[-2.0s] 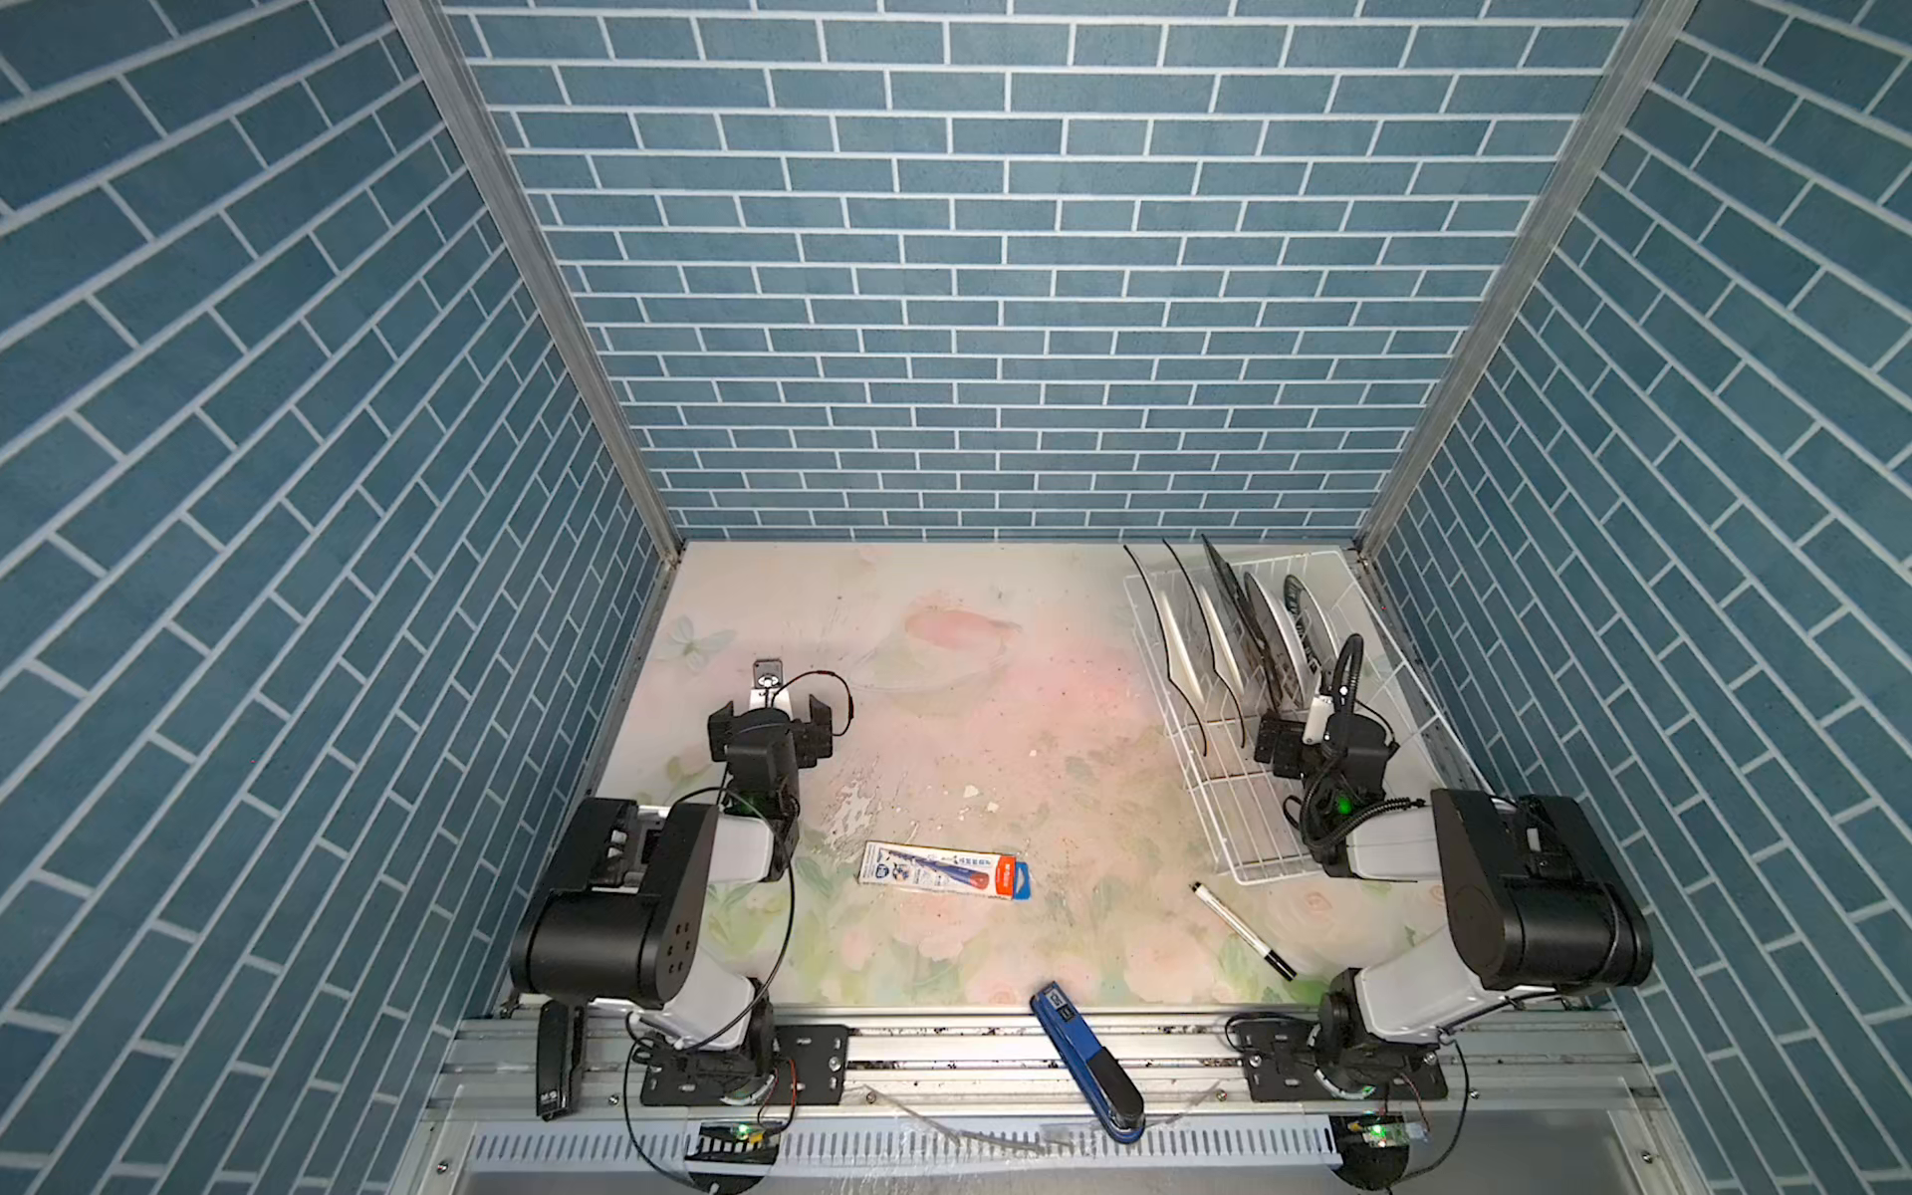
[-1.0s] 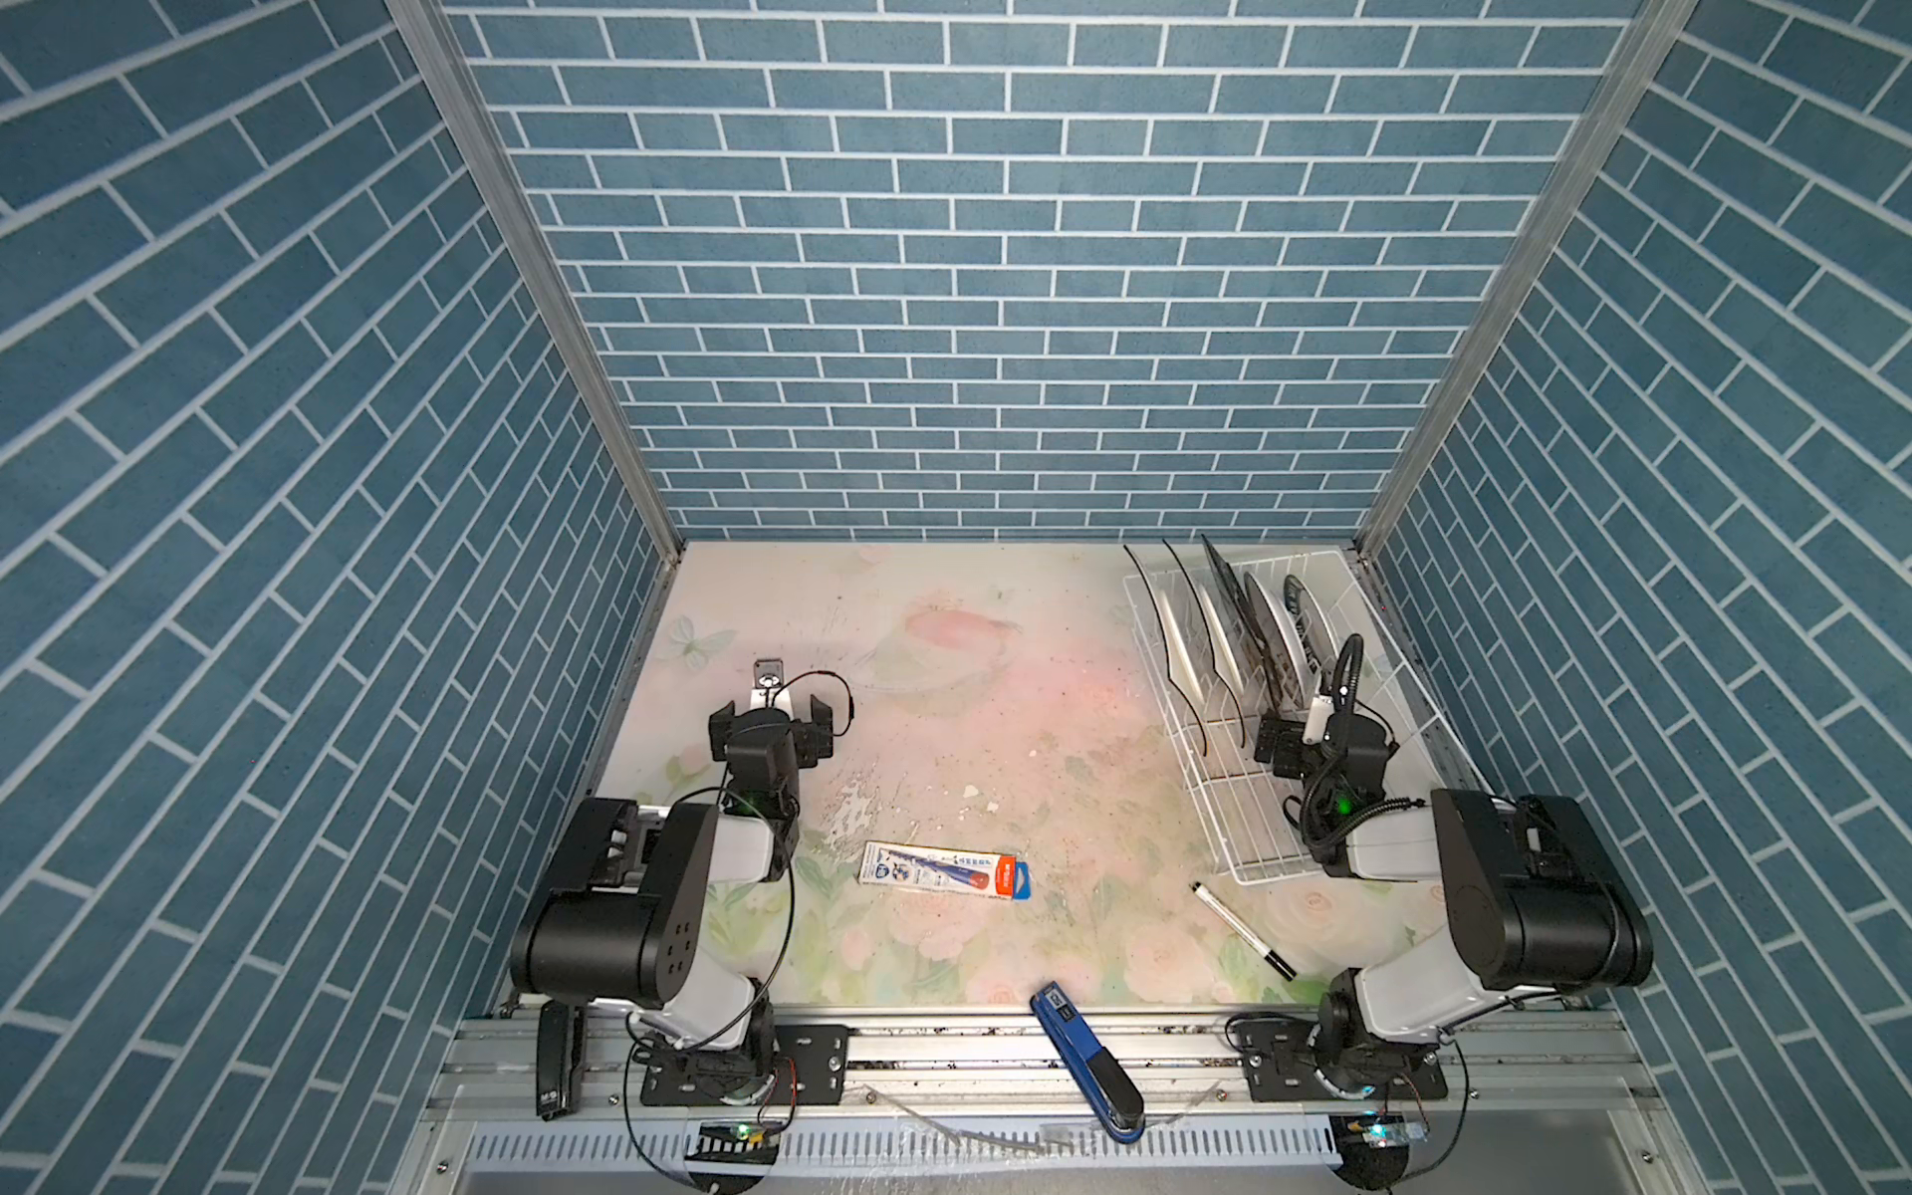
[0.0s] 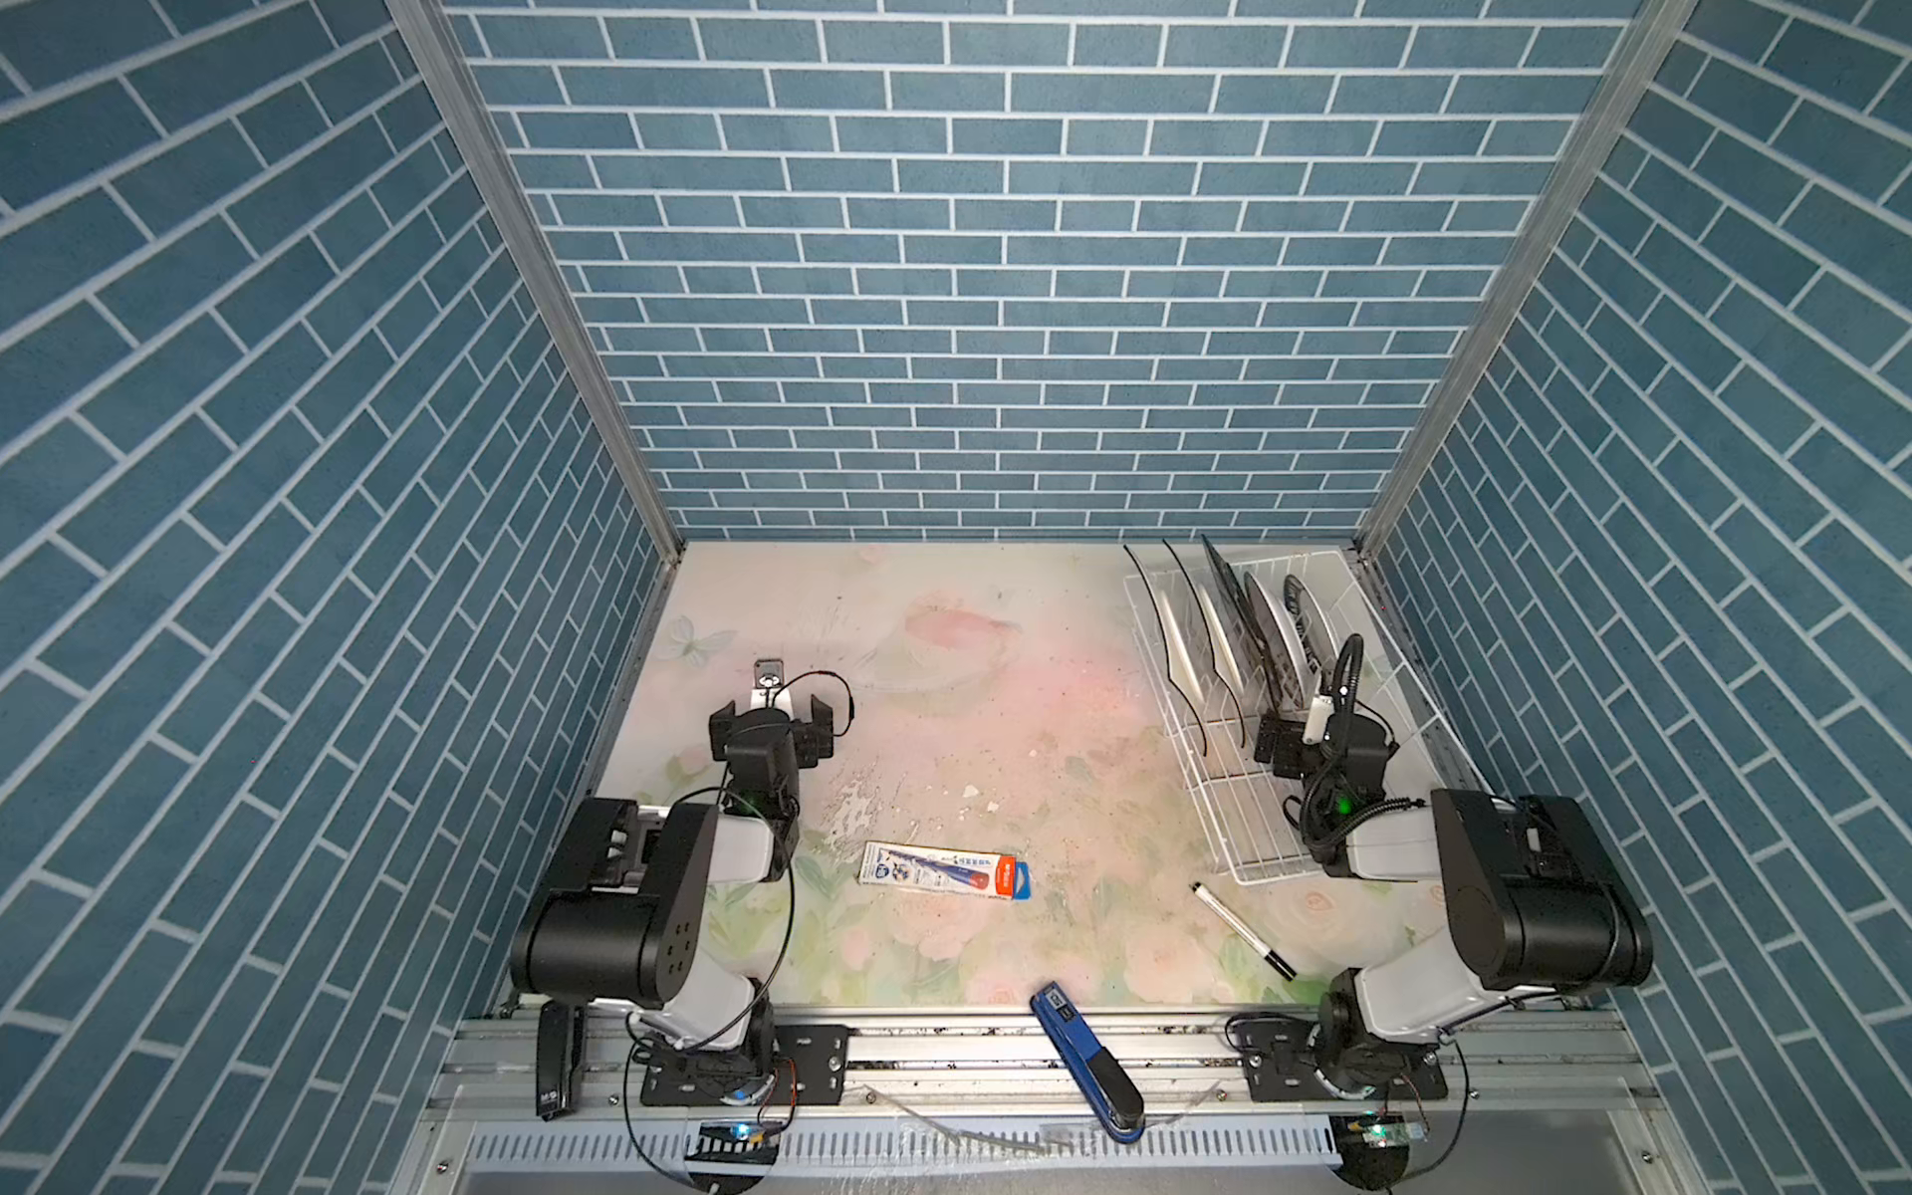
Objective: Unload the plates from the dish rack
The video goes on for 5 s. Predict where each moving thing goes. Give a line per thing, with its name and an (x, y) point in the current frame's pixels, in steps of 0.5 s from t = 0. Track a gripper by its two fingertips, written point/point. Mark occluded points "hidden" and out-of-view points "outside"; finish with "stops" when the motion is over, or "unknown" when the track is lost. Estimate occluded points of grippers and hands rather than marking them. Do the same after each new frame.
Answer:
robot's left gripper: (737, 705)/(812, 701) (737, 706)/(811, 701) (728, 680)/(807, 675) (755, 653)/(837, 652) (811, 676)/(894, 674) (853, 720)/(930, 718) (867, 755)/(939, 753) (876, 750)/(949, 754) (879, 764)/(951, 765) stops
robot's right gripper: (1270, 714)/(1344, 724) (1269, 713)/(1342, 722) (1273, 701)/(1350, 707) (1276, 697)/(1353, 697) (1298, 660)/(1376, 658) (1291, 646)/(1367, 654) (1168, 595)/(1243, 581) (1103, 574)/(1170, 548) (1126, 597)/(1172, 575) (1142, 616)/(1175, 599) (1154, 624)/(1180, 612)

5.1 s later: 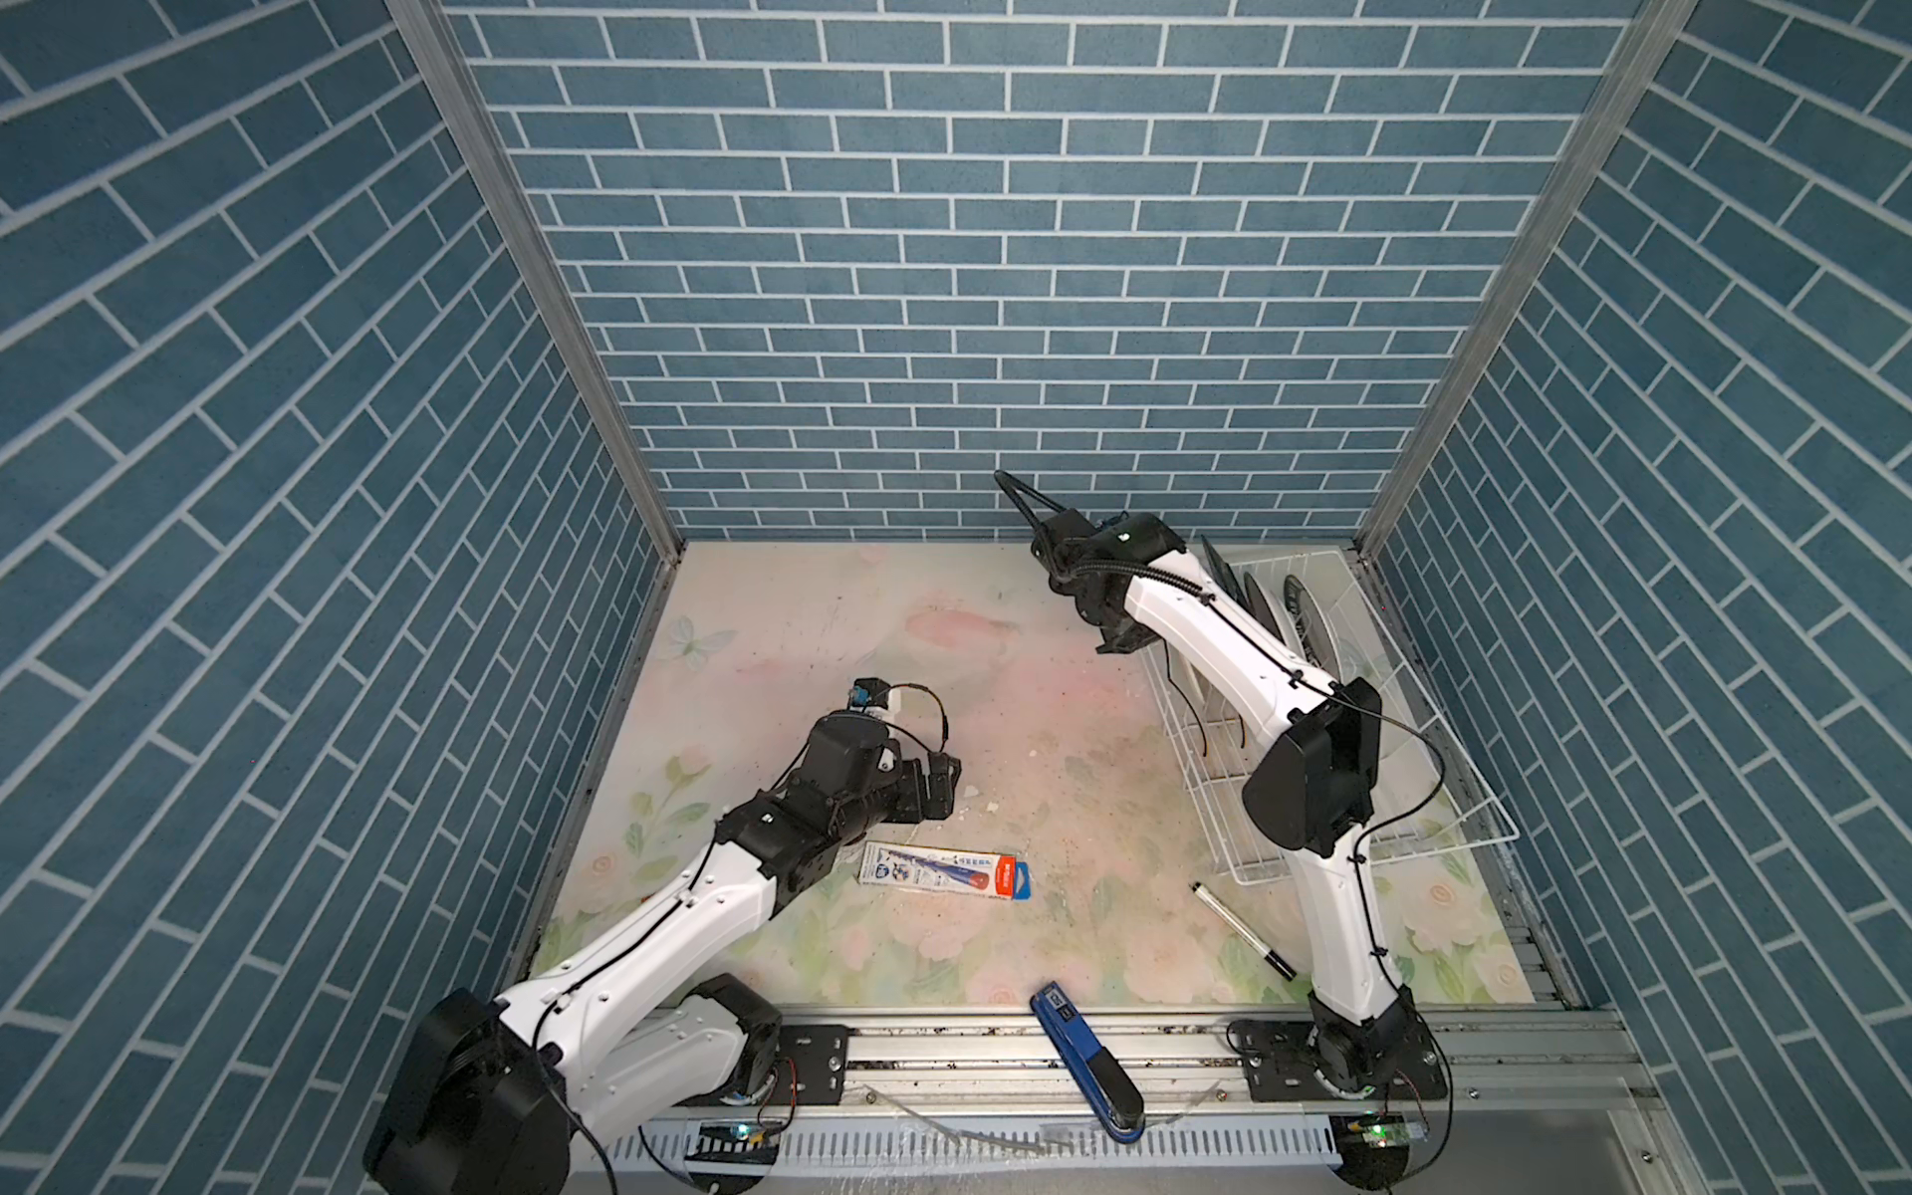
robot's left gripper: (889, 766)/(959, 767) (890, 769)/(960, 769) (891, 766)/(961, 767) (888, 767)/(958, 768) (887, 763)/(958, 763) (892, 758)/(962, 757) (900, 764)/(968, 761) (903, 768)/(970, 765) (905, 768)/(972, 766) (911, 762)/(978, 759) (926, 753)/(990, 747)

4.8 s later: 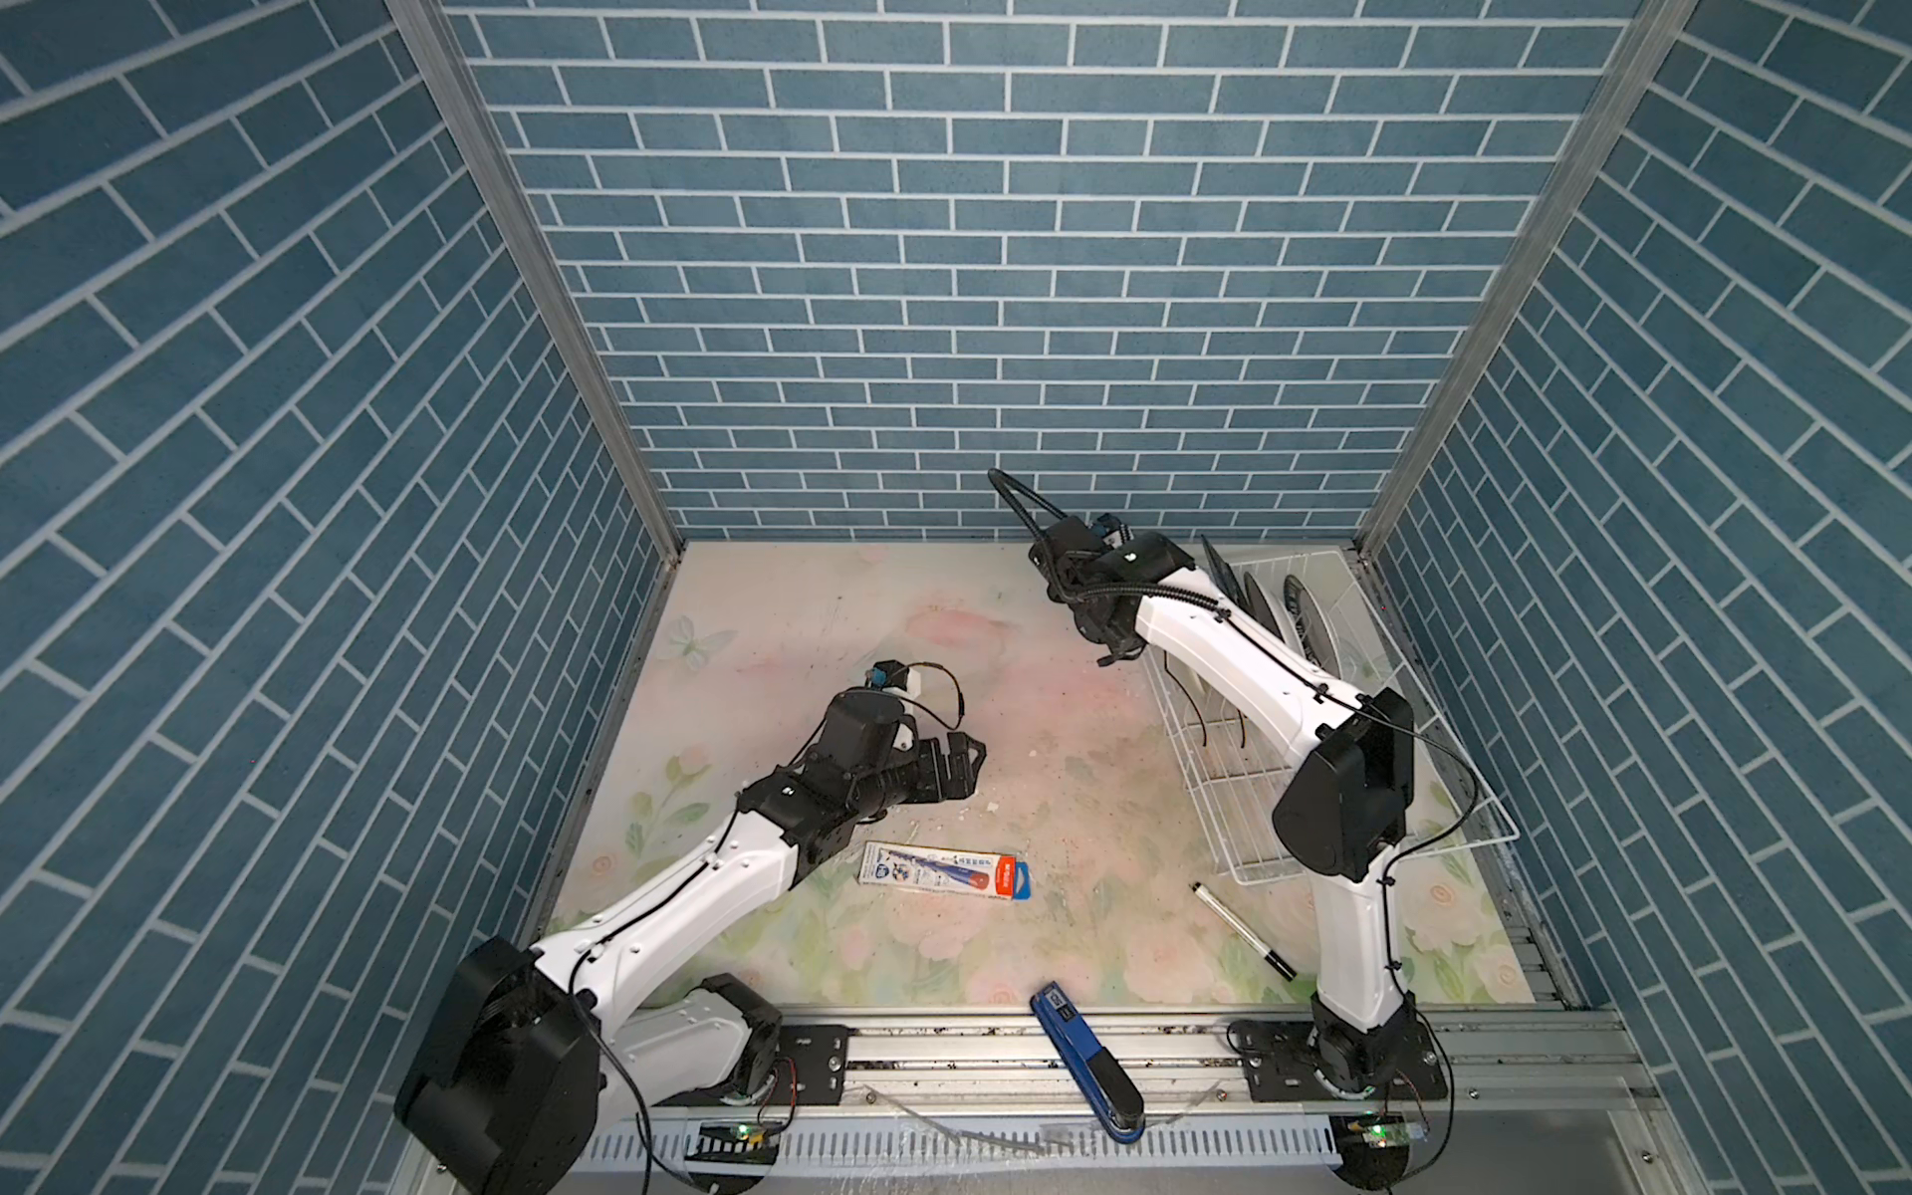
white square plate with black rim: (1168, 639) (1171, 633) (1171, 629) (1169, 621) (1163, 613) (1150, 603) (1133, 598) (1113, 605) (1082, 623) (1062, 643) (1045, 653)
robot's left gripper: (919, 755)/(985, 751) (928, 750)/(992, 744) (931, 749)/(994, 743) (932, 750)/(996, 744) (933, 748)/(996, 742) (944, 740)/(1005, 733) (953, 731)/(1010, 723) (961, 722)/(1015, 713) (945, 719)/(997, 706) (914, 715)/(962, 698) (916, 715)/(955, 692)
robot's right gripper: (1166, 606)/(1175, 601) (1172, 600)/(1181, 595) (1165, 597)/(1174, 591) (1165, 586)/(1174, 581) (1153, 583)/(1161, 578) (1135, 575)/(1143, 570) (1115, 567)/(1124, 561) (1097, 570)/(1106, 564) (1072, 581)/(1081, 576) (1078, 618)/(1087, 615) (1084, 625)/(1092, 626)

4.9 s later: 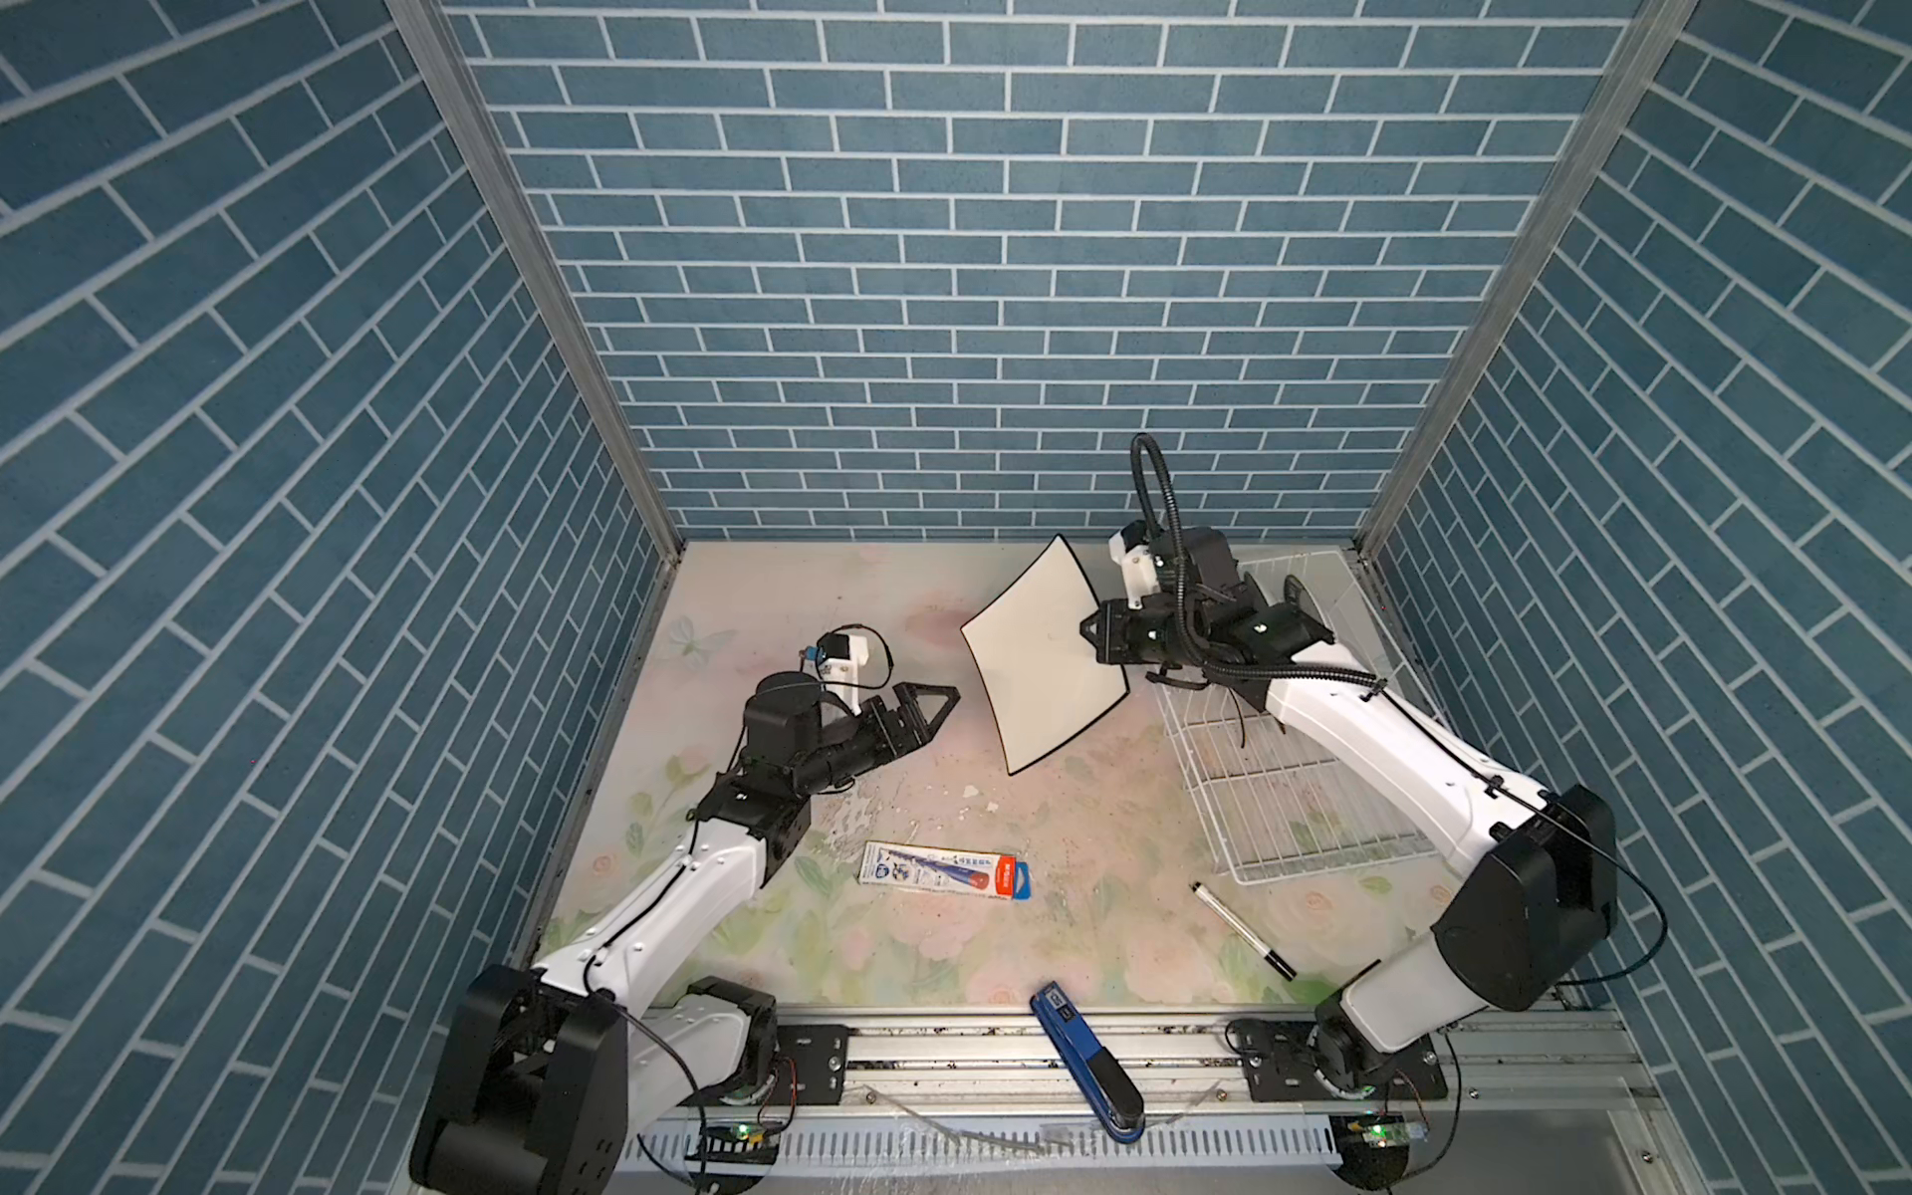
white square plate with black rim: (1046, 654) (1044, 646) (1039, 638) (1027, 633) (1020, 631) (1013, 630) (1007, 632) (1003, 637) (1000, 645) (993, 656) (975, 674)
robot's left gripper: (916, 716)/(957, 694) (907, 693)/(934, 669) (918, 686)/(938, 664) (929, 666)/(938, 646) (941, 646)/(940, 632) (945, 644)/(942, 631) (945, 644)/(944, 632) (946, 642)/(945, 639) (947, 650)/(947, 645) (934, 660)/(935, 656) (921, 690)/(925, 686)
robot's right gripper: (1083, 626)/(1091, 626) (1098, 621)/(1105, 623) (1099, 621)/(1103, 624) (1088, 616)/(1091, 619) (1080, 610)/(1083, 613) (1072, 617)/(1074, 621) (1066, 614)/(1068, 618) (1060, 614)/(1061, 618) (1054, 594)/(1061, 622) (1089, 574)/(1104, 609) (1145, 585)/(1167, 613)

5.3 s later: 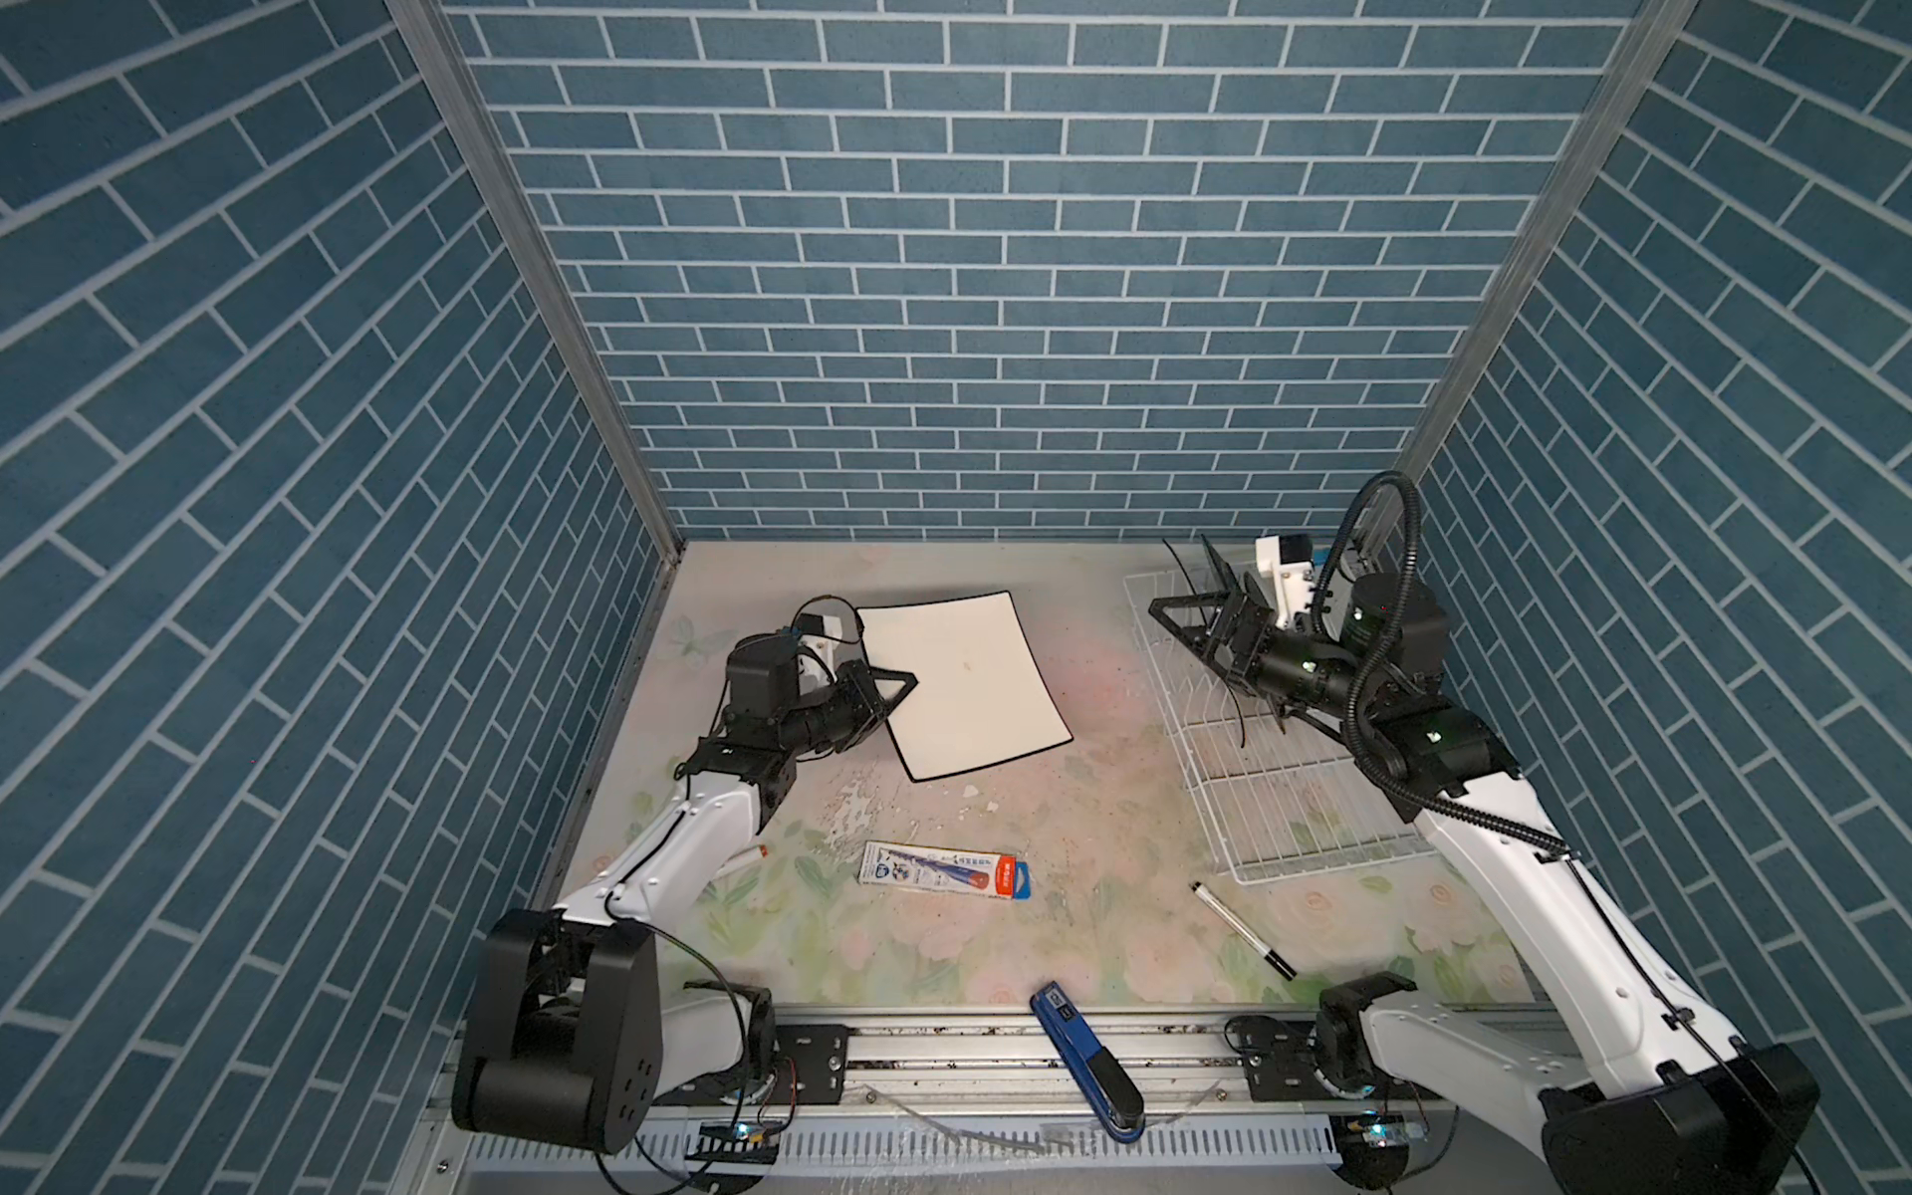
white square plate with black rim: (965, 684) (965, 687) (944, 666) (902, 651) (838, 653) (779, 652) (763, 654) stops
robot's left gripper: (911, 684)/(915, 678) (913, 681)/(918, 676) (897, 663)/(903, 658) (861, 647)/(866, 641) (803, 678)/(805, 670) (754, 688)/(755, 681) (742, 691)/(742, 683) stops
robot's right gripper: (1154, 606)/(1181, 633) (1169, 643)/(1203, 671) (1201, 655)/(1241, 685) (1195, 636)/(1234, 667) (1187, 630)/(1222, 660) (1178, 634)/(1214, 664) (1173, 641)/(1210, 673) stops

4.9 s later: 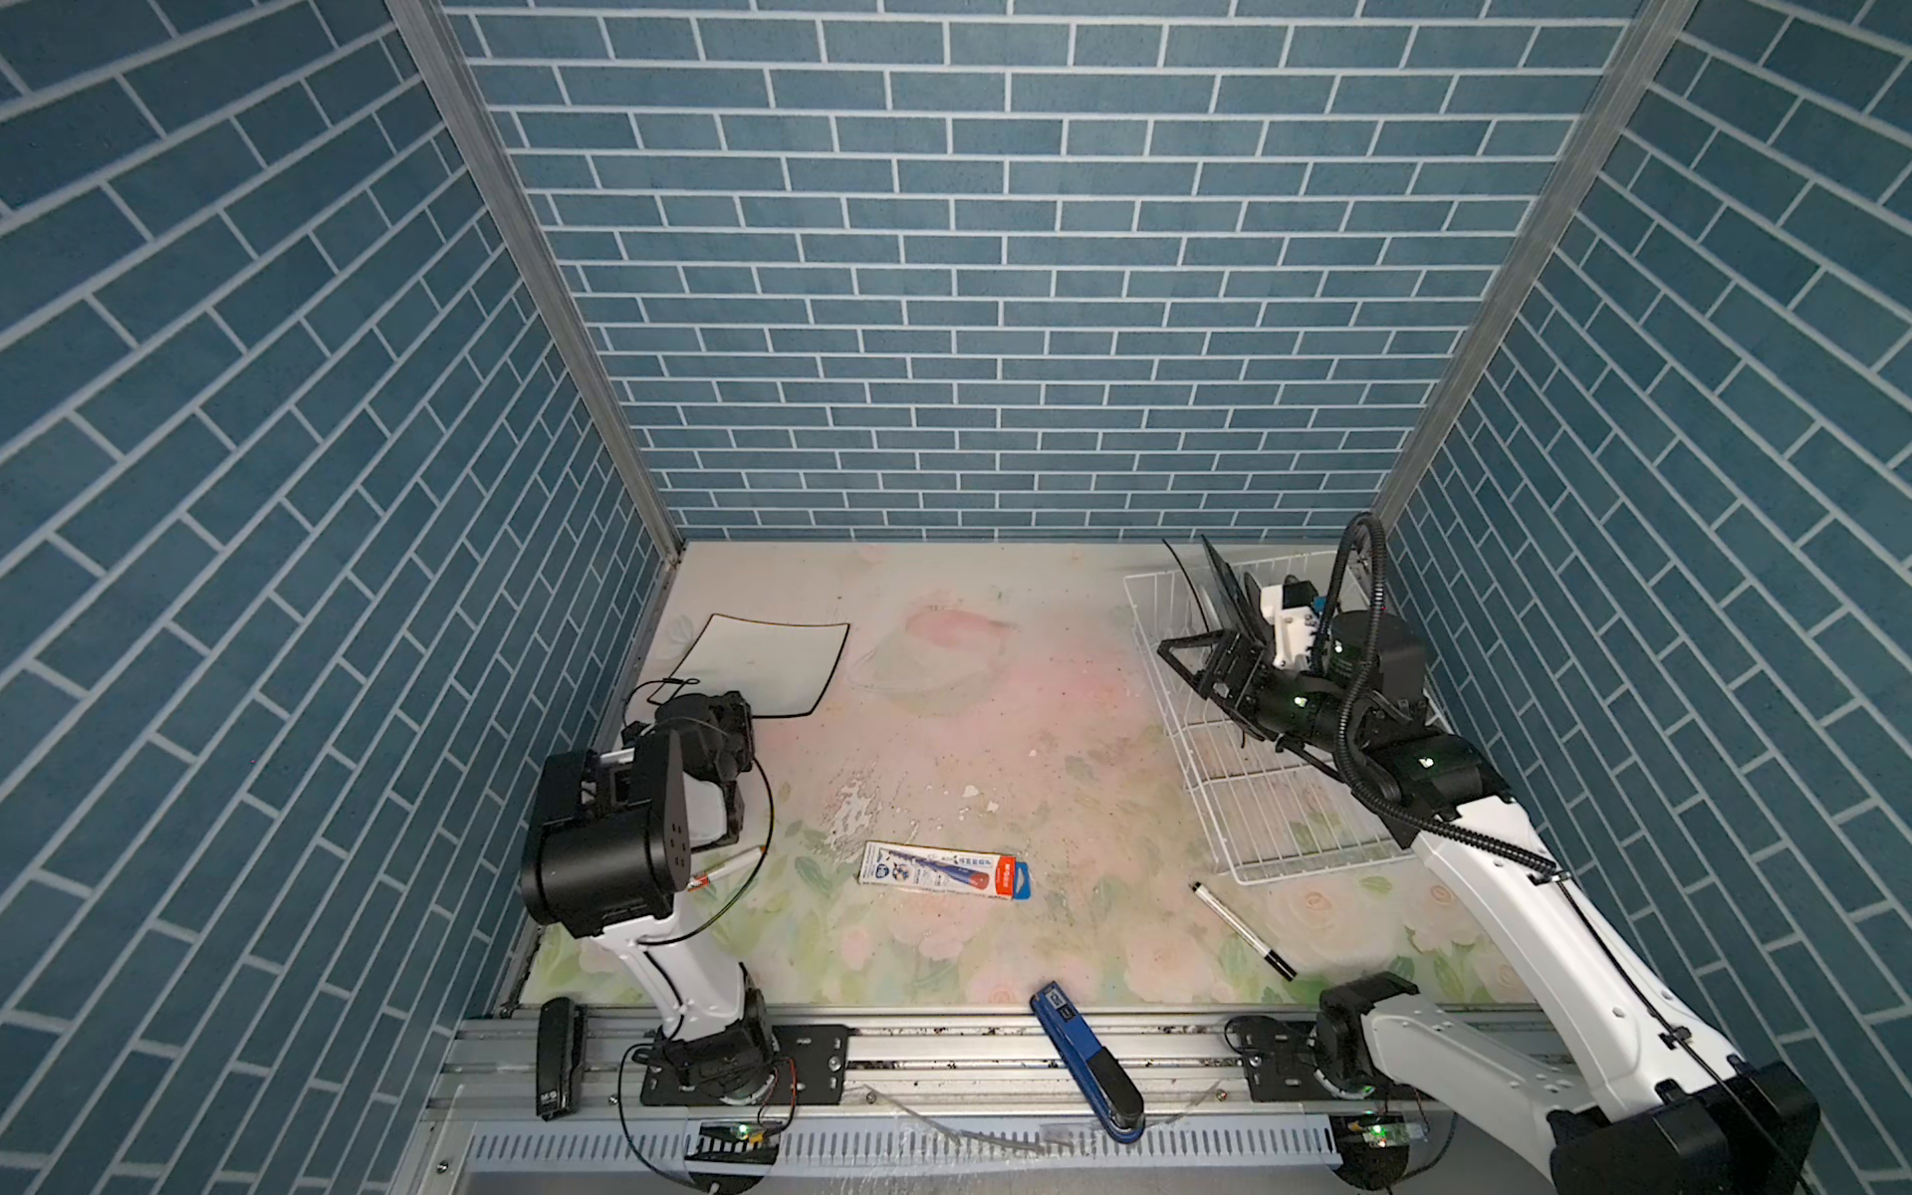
robot's left gripper: (735, 701)/(734, 693) (735, 708)/(730, 671) (740, 726)/(737, 679) (741, 743)/(742, 687) (736, 750)/(741, 688) (739, 752)/(760, 693) (805, 758)/(848, 713) (818, 736)/(869, 700) (835, 730)/(885, 696) (844, 729)/(893, 697) (855, 729)/(903, 697)
robot's right gripper: (1163, 647)/(1200, 679) (1163, 647)/(1200, 679) (1162, 647)/(1199, 680) (1163, 650)/(1200, 683) (1172, 669)/(1217, 699) (1197, 667)/(1256, 694) (1191, 674)/(1263, 691) (1191, 649)/(1278, 647) (1181, 615)/(1251, 599) (1183, 606)/(1228, 591) (1189, 608)/(1225, 596)

